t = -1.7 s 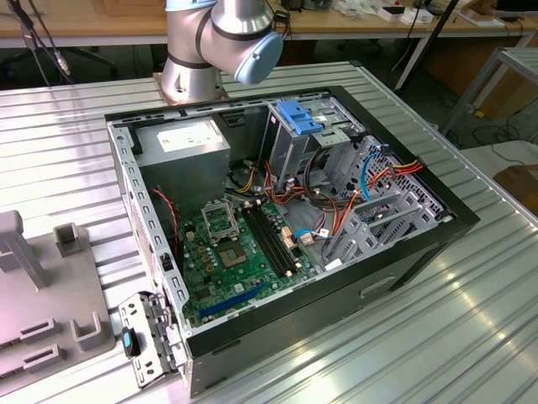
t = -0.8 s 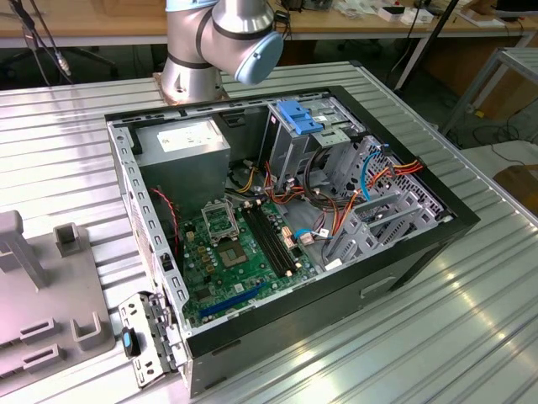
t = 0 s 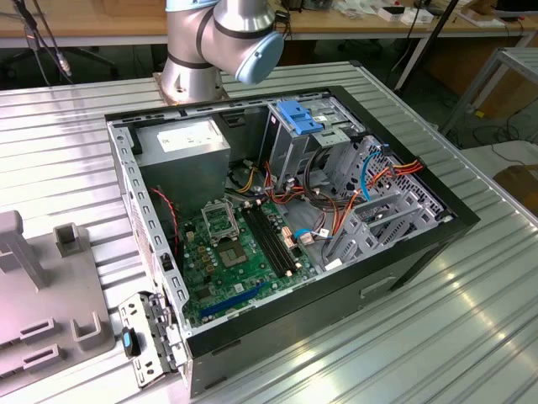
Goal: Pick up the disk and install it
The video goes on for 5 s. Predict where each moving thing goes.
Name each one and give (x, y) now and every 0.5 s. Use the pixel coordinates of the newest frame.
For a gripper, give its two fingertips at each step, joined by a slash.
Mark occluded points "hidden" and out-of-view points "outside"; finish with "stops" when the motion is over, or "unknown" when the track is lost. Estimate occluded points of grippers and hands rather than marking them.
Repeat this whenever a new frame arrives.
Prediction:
hard disk in blue caddy: hidden hidden hidden hidden (1, 118) (2, 113) (4, 105) (6, 98) (8, 90) (10, 83) (13, 77)

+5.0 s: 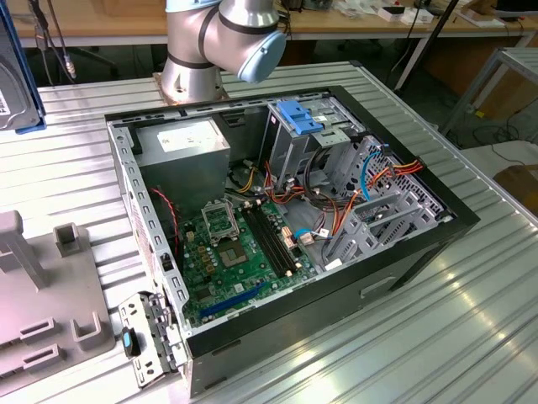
hard disk in blue caddy: (13, 77) (17, 71) (21, 67) (24, 65) (29, 63) (33, 61) (38, 60) (43, 59) (48, 58) (55, 57) (63, 56)
gripper: outside outside outside outside outside outside outside outside outside outside (5, 2)/(7, 16)

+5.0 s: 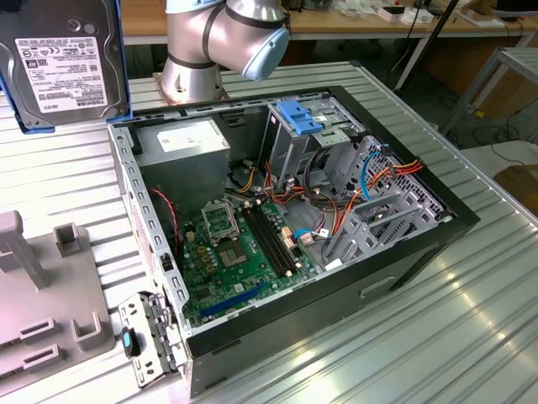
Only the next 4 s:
hard disk in blue caddy: (63, 56) (74, 54) (86, 53) (95, 53) (105, 53) (116, 52) (132, 52) (142, 51) (148, 50)
gripper: (5, 2)/(7, 16) (26, 2)/(29, 16) (39, 3)/(43, 16) (50, 3)/(54, 16) (63, 3)/(68, 16) (75, 3)/(80, 16) (88, 4)/(93, 16) (103, 4)/(110, 16) (113, 4)/(120, 16)

